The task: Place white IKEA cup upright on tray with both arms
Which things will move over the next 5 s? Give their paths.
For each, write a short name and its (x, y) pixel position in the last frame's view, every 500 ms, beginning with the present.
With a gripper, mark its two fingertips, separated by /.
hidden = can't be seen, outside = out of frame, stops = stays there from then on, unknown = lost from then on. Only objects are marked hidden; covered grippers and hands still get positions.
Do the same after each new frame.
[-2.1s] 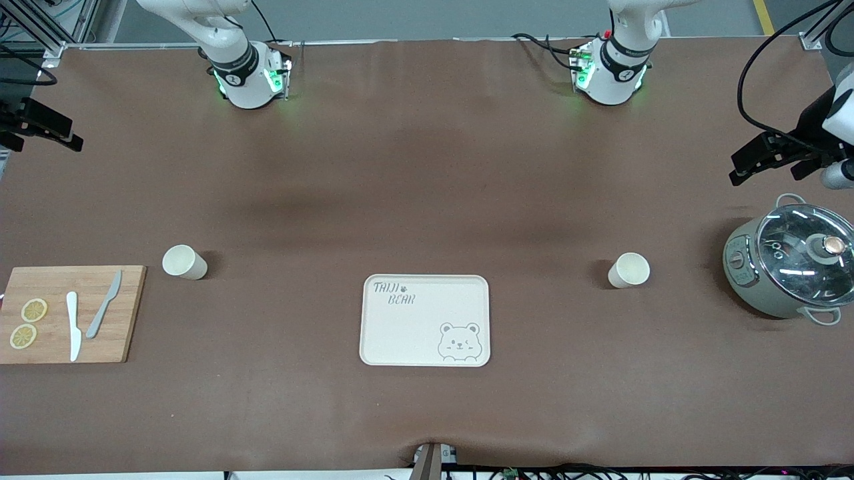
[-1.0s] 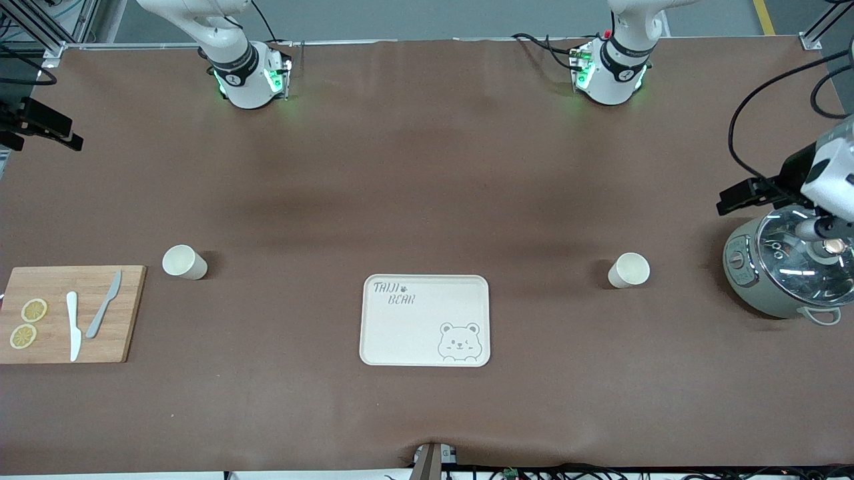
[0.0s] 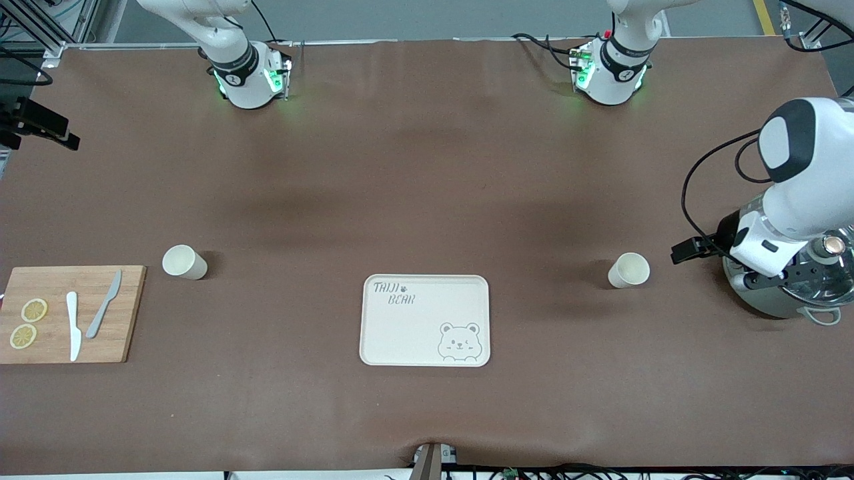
white cup: (628, 271) (628, 271) (628, 271) (628, 271) (628, 271) (623, 279) (597, 293) (541, 299) (497, 301) (469, 301) (463, 301)
robot's left gripper: (676, 260)/(717, 253) (652, 272)/(690, 264) (638, 273)/(671, 266) (628, 269)/(654, 263) (639, 266)/(645, 265) (638, 275)/(639, 275) (612, 289)/(613, 288) (552, 293)/(553, 292) (505, 292)/(506, 292) (475, 292)/(476, 292) (467, 297)/(477, 289)
robot's right gripper: (22, 144)/(77, 145) (22, 144)/(76, 144) (22, 144)/(76, 144) (21, 144)/(75, 144) (20, 144)/(75, 145) (20, 144)/(75, 145) (19, 144)/(73, 145) (12, 144)/(66, 146) (6, 148)/(59, 151) (7, 158)/(58, 161) (9, 161)/(60, 163)

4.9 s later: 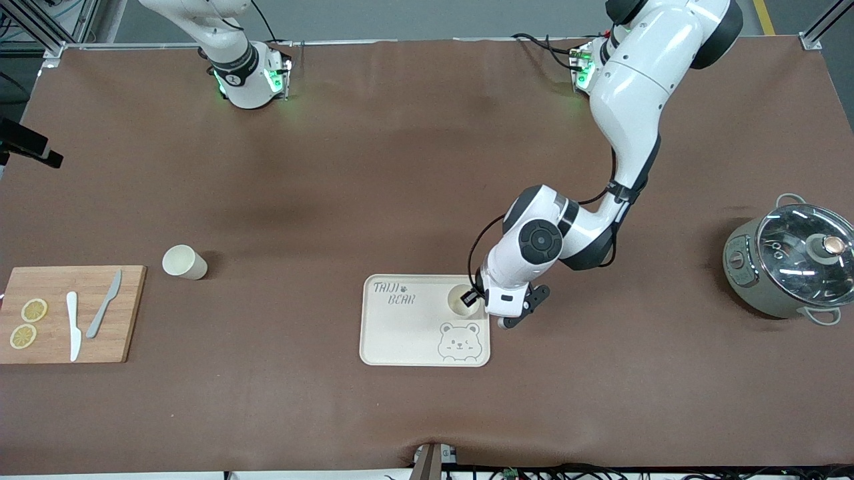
white cup: (184, 263) (184, 263) (184, 263) (184, 263) (184, 263) (184, 263) (184, 263) (184, 263) (183, 263) (194, 268) (241, 282)
robot's left gripper: (471, 295)/(475, 292) (464, 311)/(488, 291) (521, 322)/(551, 296) (608, 300)/(646, 276) (676, 276)/(721, 258) (723, 228)/(778, 218) (727, 227)/(782, 217) (735, 213)/(793, 205) (745, 172)/(803, 168) (729, 162)/(787, 159) (694, 157)/(752, 157)
robot's right gripper: (9, 160)/(59, 163) (10, 161)/(60, 163) (19, 170)/(68, 173) (56, 206)/(100, 209) (87, 248)/(127, 252) (123, 260)/(158, 266) (136, 258)/(168, 265) (142, 253)/(169, 257) (165, 253)/(172, 255) (165, 261)/(166, 261) (226, 275)/(227, 276)

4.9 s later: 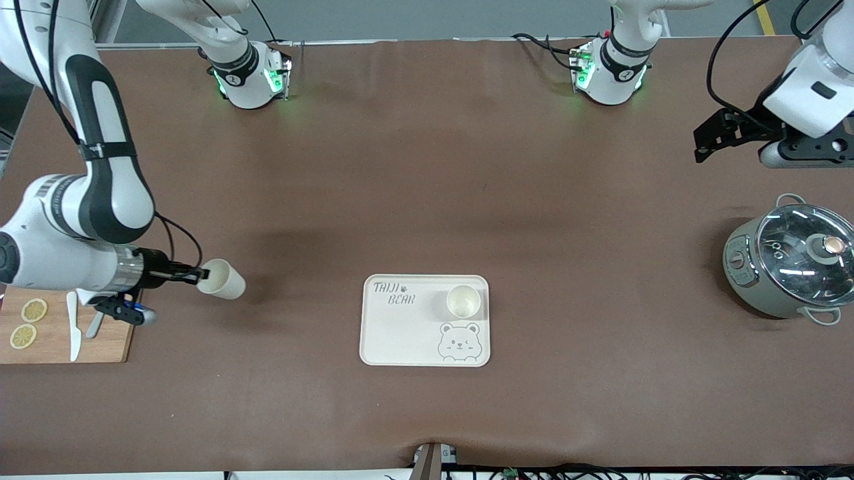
white cup: (222, 279) (295, 290) (337, 295) (356, 297) (375, 297) (389, 296) stops
robot's right gripper: (206, 273)/(207, 274) (285, 281)/(285, 282) (329, 285)/(330, 286) (345, 287)/(346, 288) (369, 286)/(370, 286) (376, 282)/(383, 288) (362, 278)/(387, 299) (332, 274)/(360, 299) (268, 249)/(299, 277) (191, 227)/(223, 249) (87, 222)/(127, 232)

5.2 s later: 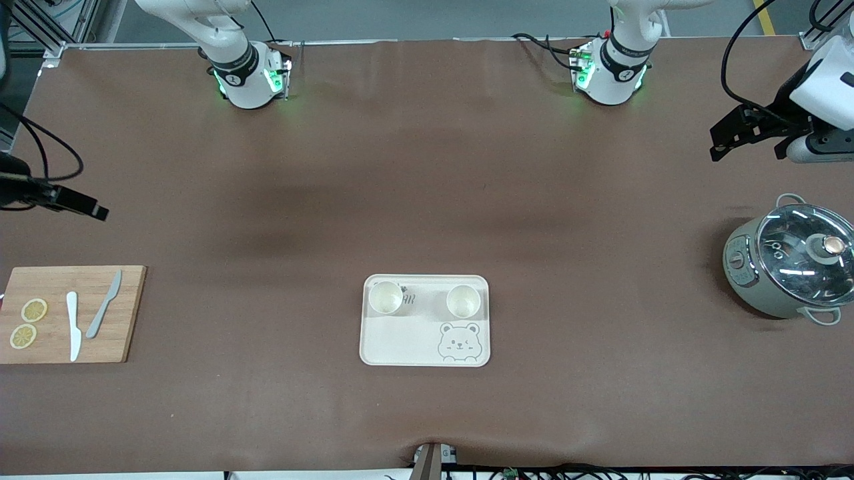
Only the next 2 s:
robot's right gripper: (63, 207)/(105, 216) (29, 184)/(76, 191) (38, 182)/(86, 187) (46, 183)/(95, 187) (46, 182)/(95, 186)

